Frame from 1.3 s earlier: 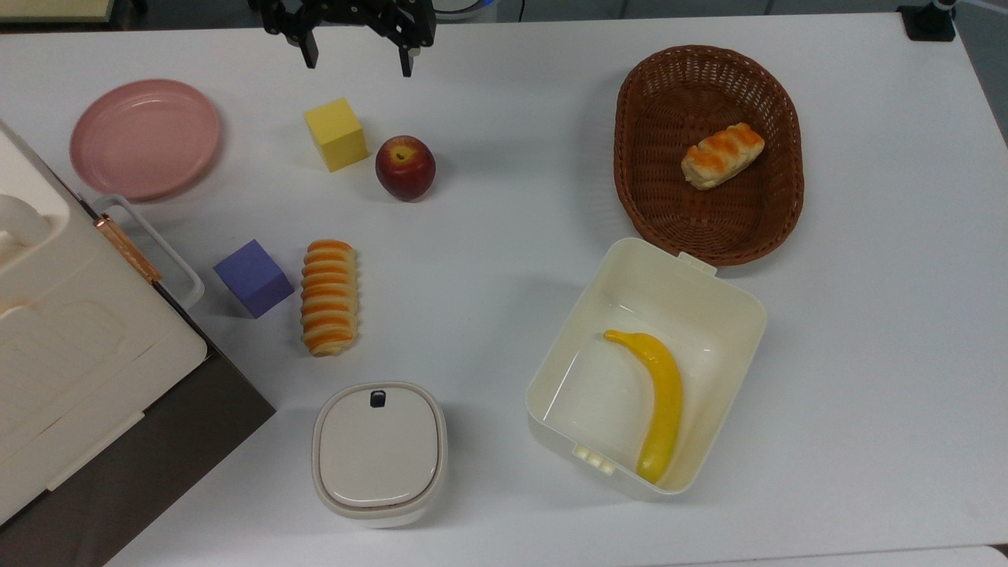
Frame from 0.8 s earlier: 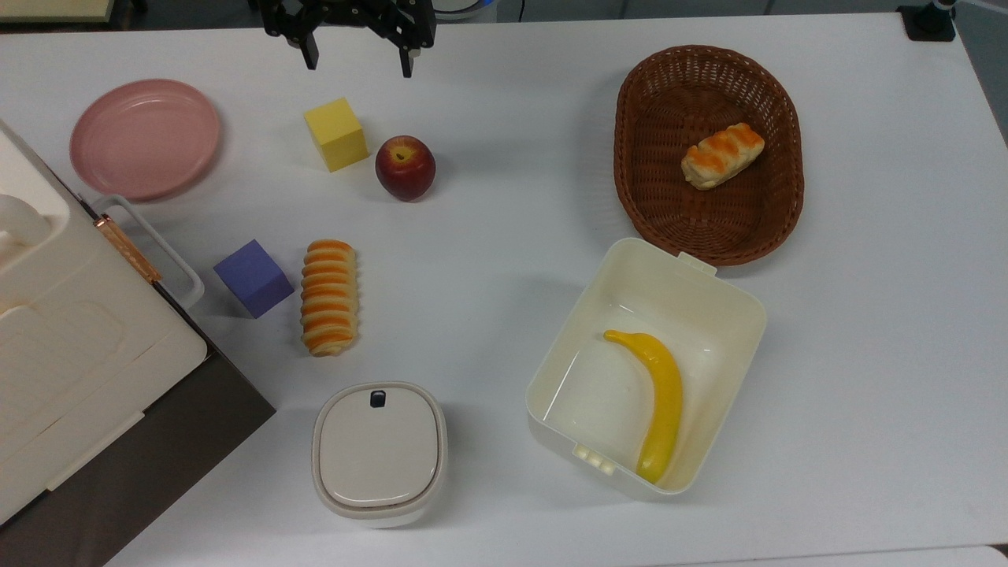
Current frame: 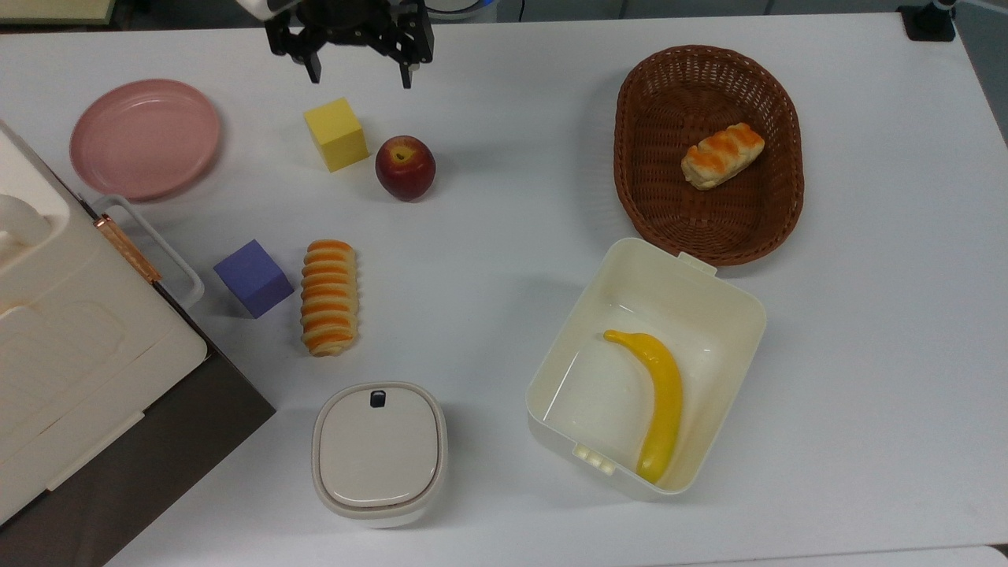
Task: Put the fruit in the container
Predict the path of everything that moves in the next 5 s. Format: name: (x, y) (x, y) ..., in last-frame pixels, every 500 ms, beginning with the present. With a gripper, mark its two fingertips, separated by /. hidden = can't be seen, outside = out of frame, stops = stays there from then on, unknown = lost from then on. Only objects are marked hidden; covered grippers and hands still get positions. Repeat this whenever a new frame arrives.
red apple: (405, 167) (405, 167) (405, 167) (405, 167) hidden hidden hidden hidden (468, 212) (574, 257) (612, 299)
gripper: (321, 76)/(404, 81) (341, 114)/(417, 114) (356, 142)/(426, 138) (369, 169)/(434, 162) (380, 170)/(444, 162) (376, 167)/(438, 158) (361, 152)/(419, 144) (363, 164)/(419, 157) (441, 224)/(504, 215) (539, 261)/(611, 252) (625, 296)/(695, 283)

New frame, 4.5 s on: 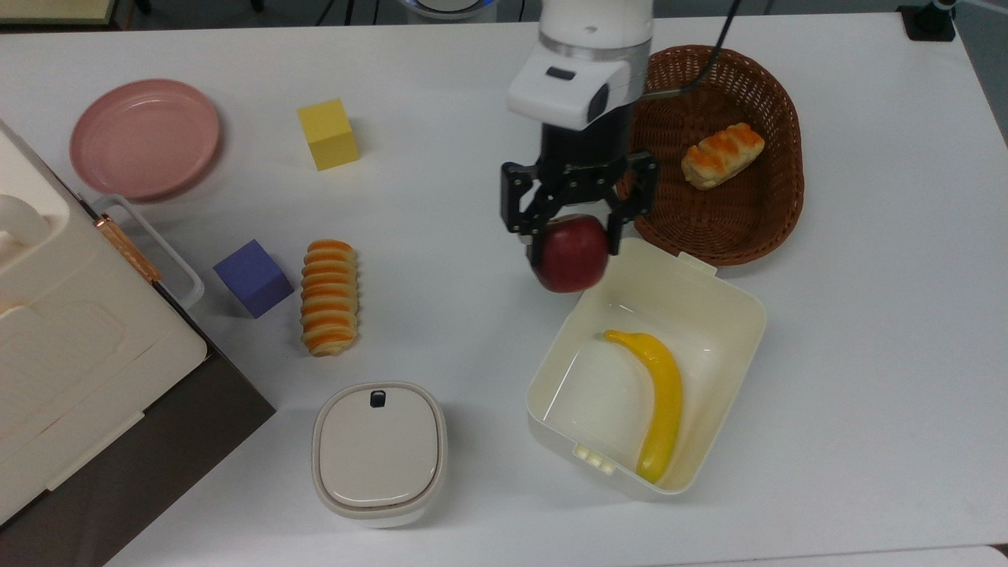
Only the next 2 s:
red apple: (570, 254) (609, 295) (623, 337) (602, 375) (599, 389)
gripper: (530, 260)/(602, 251) (625, 294)/(695, 281) (615, 297)/(696, 283) (515, 236)/(601, 235) (388, 106)/(473, 120)

